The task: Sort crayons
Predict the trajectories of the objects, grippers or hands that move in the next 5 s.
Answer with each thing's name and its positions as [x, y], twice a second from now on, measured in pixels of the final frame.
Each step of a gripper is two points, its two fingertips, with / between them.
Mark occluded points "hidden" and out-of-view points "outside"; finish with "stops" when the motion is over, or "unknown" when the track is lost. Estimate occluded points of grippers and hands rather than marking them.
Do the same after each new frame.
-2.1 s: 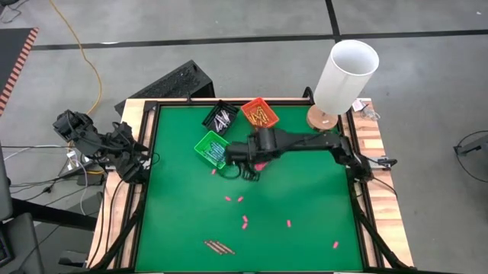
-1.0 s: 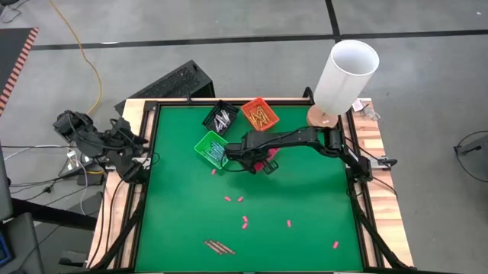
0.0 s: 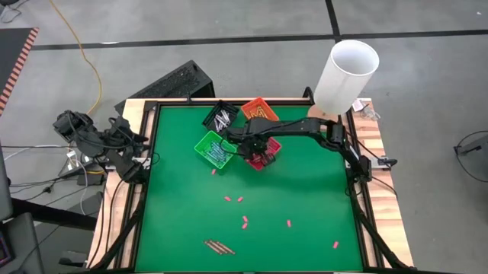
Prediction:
robot's left gripper: [149, 140]/[152, 147] [149, 140]/[152, 147] [149, 139]/[151, 146] [148, 142]/[151, 149] [147, 151]/[148, 158] stops
robot's right gripper: [261, 150]/[260, 149] [261, 153]/[260, 150] [262, 157]/[261, 152] [220, 204]/[220, 199] [217, 235]/[219, 229] [224, 249]/[226, 242] [226, 253]/[231, 243] [228, 254]/[233, 243] [237, 244]/[240, 238] [238, 238]/[238, 237] [234, 230]/[234, 229]

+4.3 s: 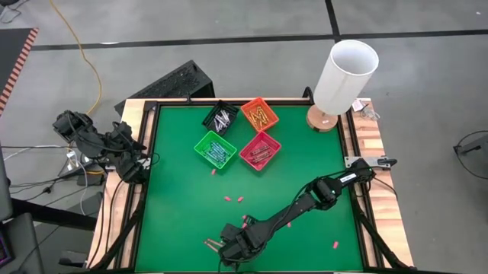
robot's right gripper: [238, 240]/[239, 237] [236, 237]/[236, 236] [244, 200]/[244, 200] [253, 154]/[253, 154] [270, 147]/[270, 147] [268, 145]/[268, 144] [269, 150]/[269, 148] [269, 154]/[267, 149] [224, 193]/[225, 188] [214, 232]/[215, 227] [216, 247]/[218, 242]

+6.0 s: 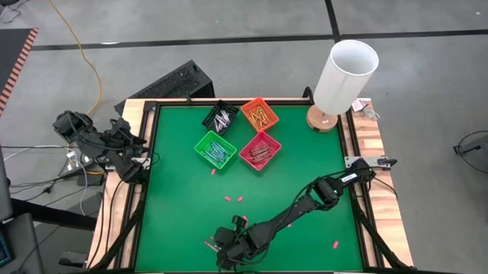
brown crayon: [219, 243] hidden hidden hidden hidden hidden hidden hidden [262, 159] stops
robot's right gripper: [224, 240]/[225, 238] [224, 237]/[224, 237] [226, 211]/[226, 211] [252, 159]/[252, 159] [267, 138]/[267, 138] [261, 149]/[261, 149] [264, 152]/[264, 151] [264, 152]/[263, 149] [243, 163]/[243, 159] [207, 212]/[208, 207] [206, 243]/[207, 238]

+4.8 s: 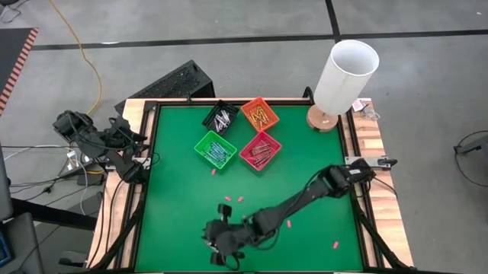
robot's right gripper: [201, 235]/[202, 230] [209, 250]/[211, 245] [210, 247]/[211, 242] [214, 248]/[216, 243] [228, 243]/[228, 242] [231, 229]/[231, 229] [238, 180]/[238, 180] [262, 143]/[262, 143] [264, 132]/[264, 132] [263, 146]/[263, 146] [264, 157]/[264, 156]

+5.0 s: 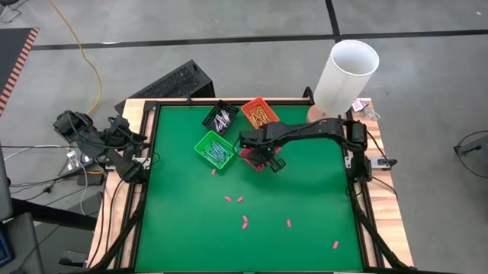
robot's left gripper: [148, 139]/[151, 145] [148, 139]/[151, 145] [148, 139]/[151, 145] [149, 139]/[152, 145] [154, 138]/[154, 145] [154, 131]/[152, 138] [150, 139]/[144, 150] [140, 146]/[130, 155] [146, 154]/[137, 163] [136, 188]/[121, 197] [148, 199]/[134, 207]
robot's right gripper: [264, 157]/[264, 156] [265, 159]/[263, 155] [264, 155]/[260, 148] [260, 143]/[258, 135] [263, 128]/[263, 119] [296, 116]/[298, 107] [313, 117]/[314, 107] [339, 124]/[338, 116] [347, 128]/[347, 120] [332, 138]/[330, 131] [314, 154]/[311, 147]

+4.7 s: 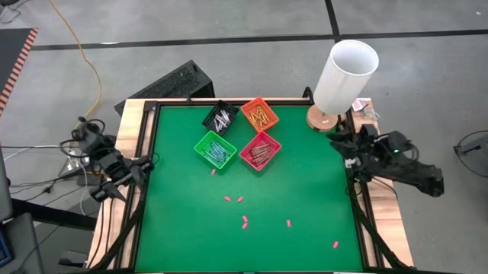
robot's left gripper: [142, 193]/[127, 202] [153, 202]/[140, 210] [165, 202]/[154, 211] [172, 200]/[163, 210] [177, 198]/[168, 208] [176, 206]/[167, 215] stops
robot's right gripper: [323, 145]/[320, 137] [312, 160]/[309, 153] [306, 169]/[305, 160] stops

